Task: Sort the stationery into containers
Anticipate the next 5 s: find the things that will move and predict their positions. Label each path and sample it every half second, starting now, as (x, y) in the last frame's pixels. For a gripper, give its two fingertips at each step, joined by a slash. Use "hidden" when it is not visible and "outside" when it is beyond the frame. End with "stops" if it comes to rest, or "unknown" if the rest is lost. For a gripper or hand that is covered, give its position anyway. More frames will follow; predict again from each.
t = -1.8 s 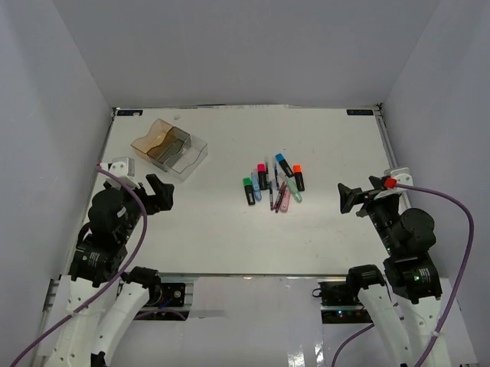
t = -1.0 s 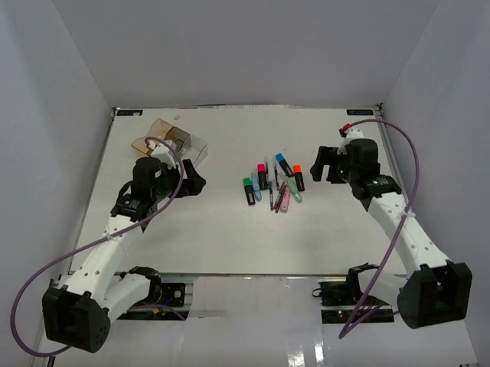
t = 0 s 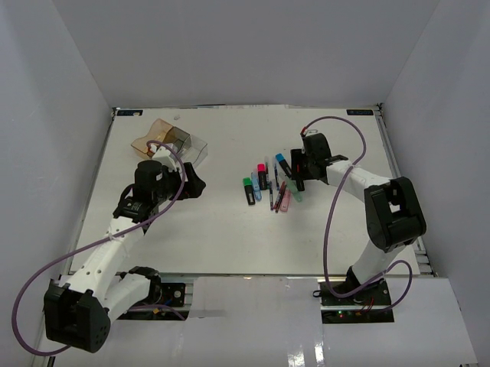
orange-capped black highlighter: (299, 178) (300, 178) (302, 180) (298, 169) (284, 164) (280, 166) (263, 162) (245, 157) hidden hidden hidden
robot's left gripper: (183, 184)/(204, 183) (183, 185)/(205, 184) (186, 187)/(207, 186) (203, 182)/(220, 178) (250, 163)/(266, 159) (264, 159)/(277, 155) (271, 156)/(275, 155) (259, 153)/(261, 153) (173, 111)/(176, 111) (150, 121)/(153, 122) (151, 121)/(159, 125)
robot's right gripper: (294, 175)/(310, 174) (296, 178)/(307, 178) (300, 180)/(307, 180) (303, 176)/(310, 176) (280, 171)/(287, 168) (274, 172)/(280, 169) (270, 172)/(276, 170) (262, 175)/(282, 167) (269, 186)/(288, 176) (268, 206)/(285, 194) (269, 206)/(285, 194)

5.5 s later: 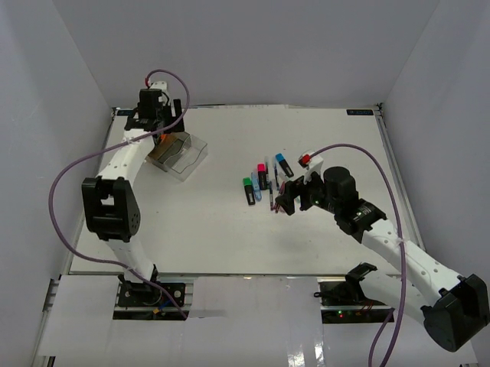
green-capped black highlighter: (249, 191) (249, 191) (248, 191) (239, 189) (225, 185) (211, 181) hidden hidden hidden hidden hidden
robot's left gripper: (158, 126)/(181, 125) (225, 180)/(247, 175) (232, 190)/(251, 185) (234, 192)/(248, 188) (230, 192)/(238, 191) (205, 176)/(212, 176) (149, 125)/(156, 126) (150, 130)/(161, 135) (136, 125)/(159, 128) (147, 146)/(170, 141) (171, 178)/(190, 173)
robot's right gripper: (276, 199)/(294, 187) (284, 201)/(304, 190) (286, 205)/(306, 194) (286, 206)/(306, 195) (286, 206)/(306, 195) (286, 206)/(306, 195) (282, 211)/(300, 199) (279, 215)/(296, 202) (277, 193)/(298, 183) (278, 163)/(296, 158) (280, 167)/(292, 163)

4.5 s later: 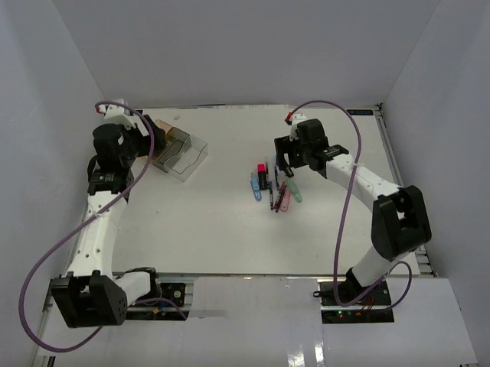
robot's left gripper: (140, 136)/(164, 131) (170, 178)/(190, 173) (172, 178)/(191, 172) (189, 178)/(207, 172) (246, 163)/(265, 160) (257, 160)/(267, 157) (254, 159)/(257, 158) (174, 126)/(178, 127) (149, 132)/(152, 134) (149, 120)/(152, 122) (149, 126)/(160, 131)
robot's right gripper: (278, 162)/(297, 157) (280, 167)/(292, 162) (283, 167)/(291, 165) (294, 172)/(300, 170) (268, 172)/(274, 169) (263, 173)/(269, 170) (255, 177)/(273, 169) (265, 190)/(285, 178) (267, 205)/(286, 192) stops

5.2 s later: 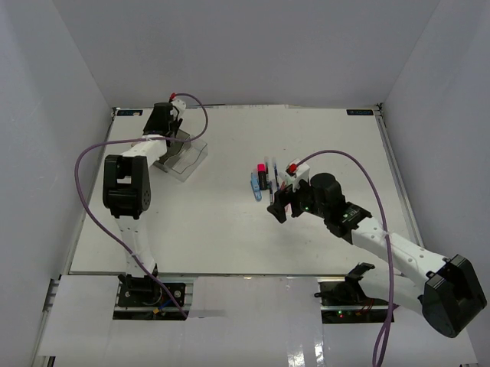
pink-capped black highlighter: (262, 177) (262, 177) (262, 177) (262, 177) (261, 175) (261, 174) (254, 165) (249, 160) (247, 158) hidden hidden
robot's left gripper: (150, 126)/(164, 133) (167, 126)/(190, 124) (176, 174)/(197, 170) (176, 169)/(197, 165) (178, 169)/(199, 166) (179, 169)/(199, 166) (190, 168)/(208, 162) (230, 160)/(248, 156) (250, 158)/(254, 157) (235, 150)/(239, 150) (164, 126)/(168, 128)
robot's right gripper: (268, 208)/(285, 194) (267, 189)/(287, 180) (256, 176)/(266, 173) (258, 180)/(265, 178) (258, 178)/(264, 177) (258, 179)/(265, 178) (260, 176)/(266, 174) (247, 171)/(253, 169) (246, 172)/(252, 169) (248, 177)/(269, 169) (267, 197)/(286, 186)

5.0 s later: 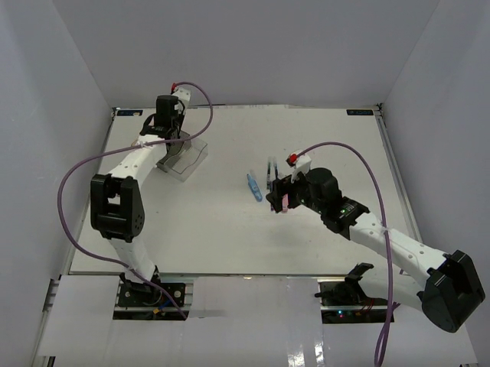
thin blue pen: (276, 174) (276, 174) (276, 174) (276, 174) (276, 174) (276, 174) (278, 173) (270, 173) (262, 173) (256, 172) (249, 163)
robot's left gripper: (166, 126)/(170, 127) (146, 132)/(151, 134) (141, 128)/(162, 135) (145, 126)/(170, 122) (169, 170)/(188, 164) (172, 170)/(191, 164) (173, 170)/(192, 164) (180, 167)/(197, 160) (223, 153)/(240, 148) (250, 155)/(260, 152) (252, 151)/(254, 151)
robot's right gripper: (266, 196)/(286, 185) (266, 204)/(284, 192) (267, 205)/(286, 193) (268, 186)/(289, 180) (273, 166)/(279, 166) (273, 170)/(277, 169) (276, 171)/(279, 171) (276, 165)/(277, 165) (257, 160)/(259, 160) (252, 164)/(254, 163) (248, 169)/(258, 164)

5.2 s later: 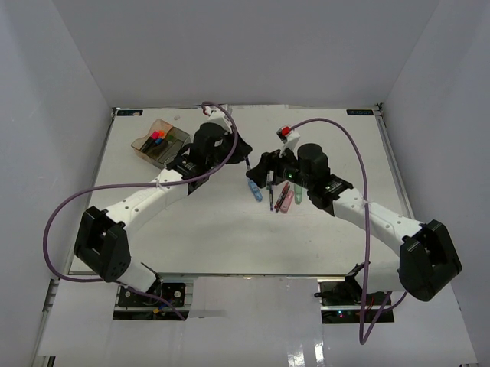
thin blue pen: (247, 159) hidden hidden hidden hidden (166, 149) (166, 149) (166, 149) (166, 149) (166, 149) hidden
thin green pen: (269, 173) (269, 173) (269, 173) (269, 173) (269, 173) (269, 173) (269, 173) (269, 173) (254, 159) (238, 145) hidden
robot's left gripper: (247, 147)/(249, 147) (179, 120)/(182, 120) (171, 133)/(173, 135) (164, 132)/(178, 138) (218, 131)/(238, 130) (254, 166)/(271, 165) (262, 163)/(275, 163) (266, 165)/(273, 165) (268, 165)/(269, 165) (255, 141)/(256, 142) (179, 127)/(180, 127)
robot's right gripper: (247, 172)/(264, 164) (264, 190)/(282, 180) (267, 200)/(285, 189) (270, 198)/(289, 187) (277, 197)/(297, 186) (282, 204)/(303, 195) (283, 209)/(303, 200) stops

